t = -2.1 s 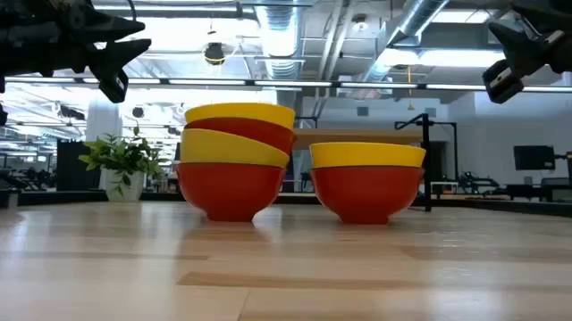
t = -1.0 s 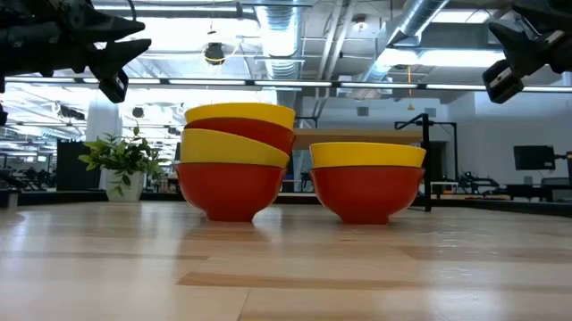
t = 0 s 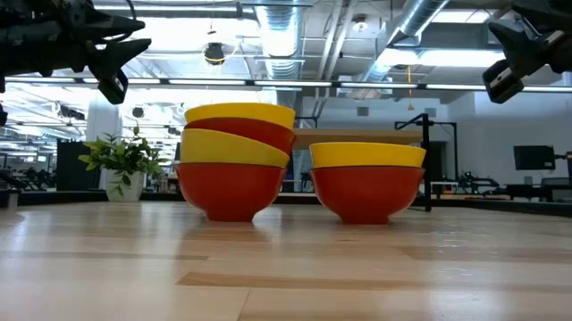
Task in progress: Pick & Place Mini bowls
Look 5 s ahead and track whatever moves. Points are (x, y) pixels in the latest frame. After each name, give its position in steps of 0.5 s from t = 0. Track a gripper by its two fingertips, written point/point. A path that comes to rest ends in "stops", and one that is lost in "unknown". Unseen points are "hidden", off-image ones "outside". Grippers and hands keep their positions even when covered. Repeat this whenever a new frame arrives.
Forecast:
robot's left gripper: (152, 41)/(145, 27) (156, 43)/(151, 30) (158, 38)/(154, 24) outside (197, 16)/(194, 4) (198, 33)/(195, 23) (198, 74)/(197, 68) (198, 74)/(197, 68) (199, 72)/(198, 66) (212, 27)/(208, 17) (210, 23)/(204, 12)
robot's right gripper: (513, 8)/(494, 26) (501, 14)/(484, 30) (472, 2)/(463, 19) outside (390, 35)/(389, 43) (380, 93)/(379, 99) (379, 95)/(379, 100) (380, 93)/(380, 99) (405, 75)/(401, 86) (390, 68)/(386, 79) (381, 82)/(380, 89)

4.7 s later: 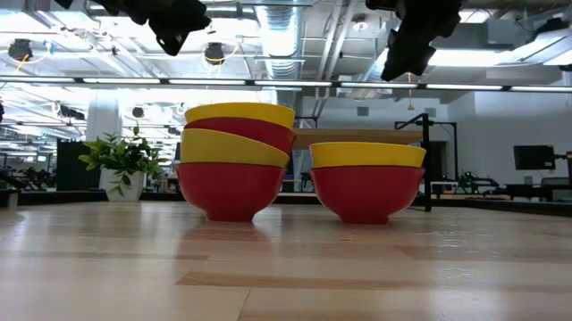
yellow bowl: (367, 166) (367, 166) (367, 166) (367, 166) (370, 164) (373, 161) (376, 149) (377, 102) (377, 55) (376, 23) (372, 47)
red bowl: (366, 193) (366, 193) (366, 193) (366, 193) (370, 193) (376, 193) (381, 193) stops
robot's right gripper: (388, 67)/(384, 78) (379, 92)/(379, 98) (382, 153)/(381, 155) (381, 157)/(380, 159) (381, 159)/(381, 159) (382, 158)/(382, 158) (368, 128)/(368, 128) (376, 103)/(376, 103) (369, 35)/(369, 35) (364, 37)/(364, 37) (370, 76)/(370, 76)

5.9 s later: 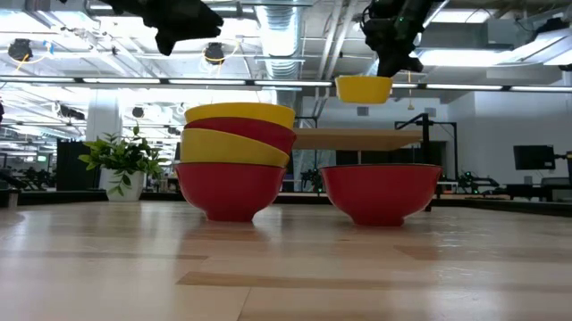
yellow bowl: (364, 90) (361, 98) (360, 113) (361, 121) stops
robot's right gripper: (377, 85)/(377, 85) (377, 85)/(377, 85) (372, 116)/(372, 116) (376, 119)/(376, 119) (376, 119)/(380, 120) (375, 117)/(381, 119) (366, 55)/(371, 59) outside outside outside outside

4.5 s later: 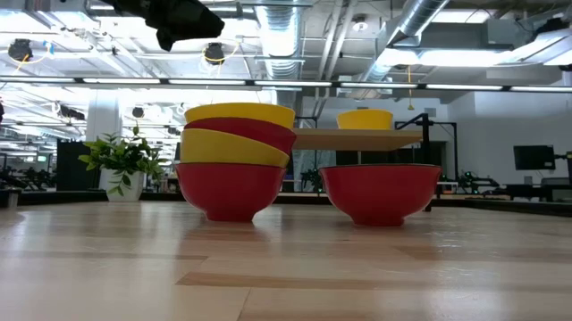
robot's left gripper: (222, 33)/(223, 26) (223, 24)/(222, 16) (223, 24)/(222, 16) (223, 24)/(223, 16) (220, 10)/outside (196, 47)/(190, 36) (201, 79)/(194, 70) (235, 91)/(231, 85) (247, 119)/(245, 114) (242, 129)/(239, 125) (242, 127)/(241, 126)
robot's right gripper: outside outside (390, 29)/(394, 40) (404, 59)/(411, 67) (419, 46)/(418, 58) (416, 41)/(414, 53) stops

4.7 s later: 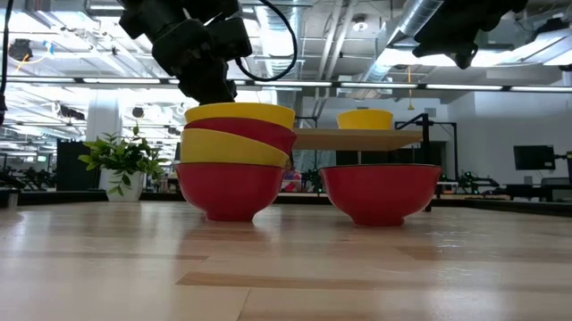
yellow bowl: (240, 128) (235, 125) (235, 126) (236, 87) (236, 52) (247, 46) (249, 50) (244, 59) (238, 67) (233, 73) (226, 73)
robot's left gripper: (243, 128)/(240, 125) (242, 126)/(242, 126) (242, 125)/(242, 125) (244, 102)/(244, 101) (239, 52)/(239, 52) (241, 58)/(241, 58) (237, 64)/(237, 64) (228, 74)/(228, 74) stops
robot's right gripper: (416, 41)/(414, 53) (416, 41)/(414, 53) (416, 41)/(414, 53) (415, 41)/(414, 53) (414, 39)/(413, 52) (407, 25)/(405, 39) (369, 38)/(370, 50) (333, 29)/(339, 39) (281, 27)/(288, 37) (270, 44)/(278, 55) (263, 48)/(271, 62)

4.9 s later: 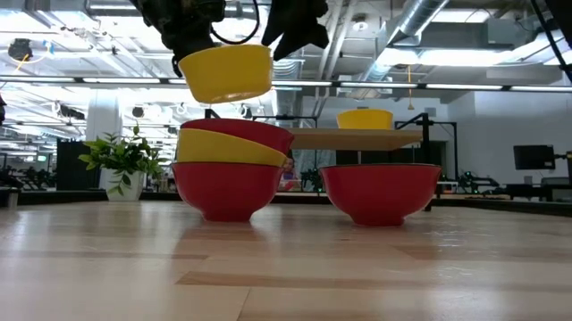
yellow bowl: (227, 73) (223, 71) (224, 70) (229, 88) (240, 73) (266, 55) (292, 37) (320, 20) (350, 3) (364, 22) (371, 53)
robot's left gripper: (225, 75)/(225, 74) (224, 71)/(224, 71) (225, 70)/(225, 70) (226, 69)/(226, 69) (227, 67)/(227, 67) (225, 53)/(222, 43) (209, 8)/outside outside (239, 10)/(240, 3) (266, 18)/(268, 13) (267, 13)/(270, 8)
robot's right gripper: (264, 45)/(273, 59) (260, 53)/(267, 65) (256, 56)/(263, 68) (257, 77)/(262, 83) (261, 83)/(261, 83) (267, 80)/(267, 80) (289, 64)/(289, 64) (319, 28)/(319, 28) (353, 2)/(353, 2) (370, 35)/(370, 35) (380, 64)/(381, 64)

